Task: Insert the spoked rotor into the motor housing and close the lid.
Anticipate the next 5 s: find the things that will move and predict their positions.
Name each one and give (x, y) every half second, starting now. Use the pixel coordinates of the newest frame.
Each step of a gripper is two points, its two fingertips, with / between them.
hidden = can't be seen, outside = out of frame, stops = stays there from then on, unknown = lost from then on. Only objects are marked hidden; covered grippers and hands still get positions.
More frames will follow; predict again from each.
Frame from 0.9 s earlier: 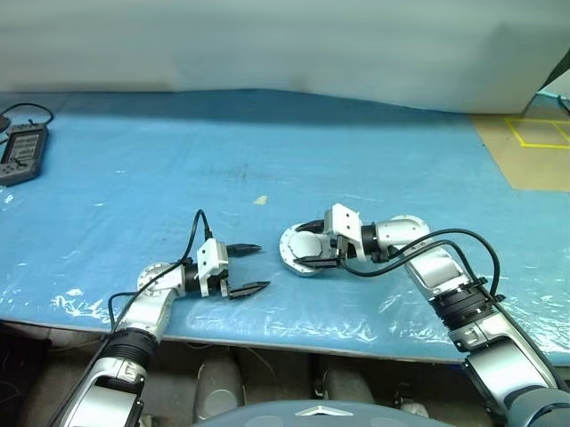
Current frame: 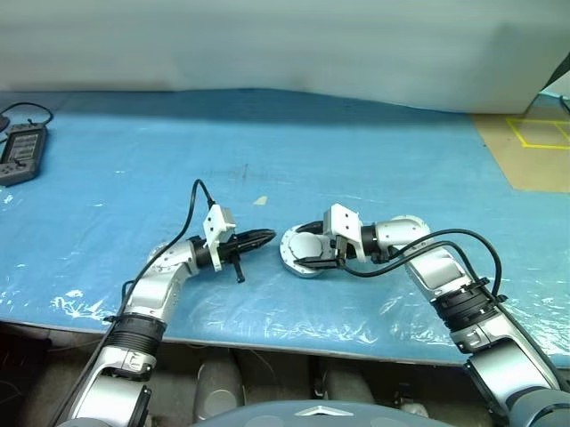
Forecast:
round silver motor housing: (305, 251) (306, 251) (306, 252) (307, 252) (308, 252) (308, 253) (308, 253) (309, 252) (307, 251) (306, 249) (305, 235)
left gripper: (276, 232)/(273, 237) (281, 249)/(277, 253) (281, 247)/(278, 252) (284, 246)/(279, 250) (288, 248)/(283, 252) (291, 249)/(286, 254) (292, 249)/(286, 254) (292, 249)/(286, 254) (290, 250)/(285, 254) (290, 250)/(285, 254) (277, 234)/(273, 238)
right gripper: (293, 262)/(296, 230) (294, 262)/(296, 231) (294, 262)/(297, 231) (295, 262)/(299, 229) (297, 262)/(302, 227) (306, 257)/(316, 226) (324, 246)/(337, 234) (322, 254)/(329, 257) (322, 250)/(328, 255) (322, 248)/(329, 254) (321, 232)/(327, 240)

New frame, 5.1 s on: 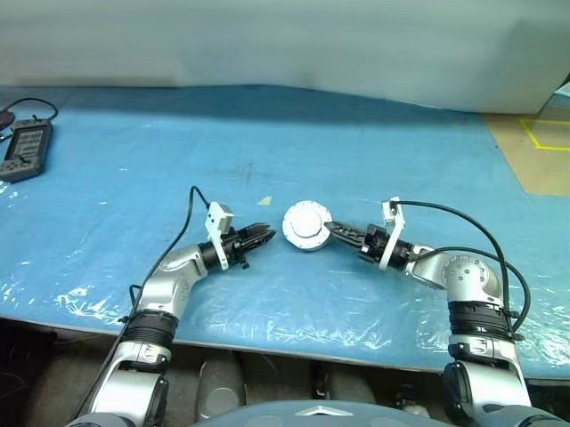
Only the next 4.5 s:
round silver motor housing: (307, 226) (303, 199) (298, 180) (296, 185) (290, 189) (284, 193) (279, 194) (252, 181) (229, 171) (215, 165)
left gripper: (271, 225)/(276, 232) (278, 202)/(278, 211) (284, 185)/(280, 195) (287, 186)/(282, 196) (292, 188)/(286, 198) (291, 189)/(284, 200) (284, 188)/(278, 198) (255, 173)/(252, 184) (224, 156)/(223, 169) (189, 149)/(190, 160)
right gripper: (323, 223)/(329, 231) (321, 198)/(326, 208) (319, 179)/(324, 190) (317, 184)/(322, 194) (311, 186)/(318, 197) (310, 183)/(317, 194) (313, 176)/(319, 187) (316, 173)/(322, 183) (320, 177)/(325, 187) (322, 180)/(327, 189)

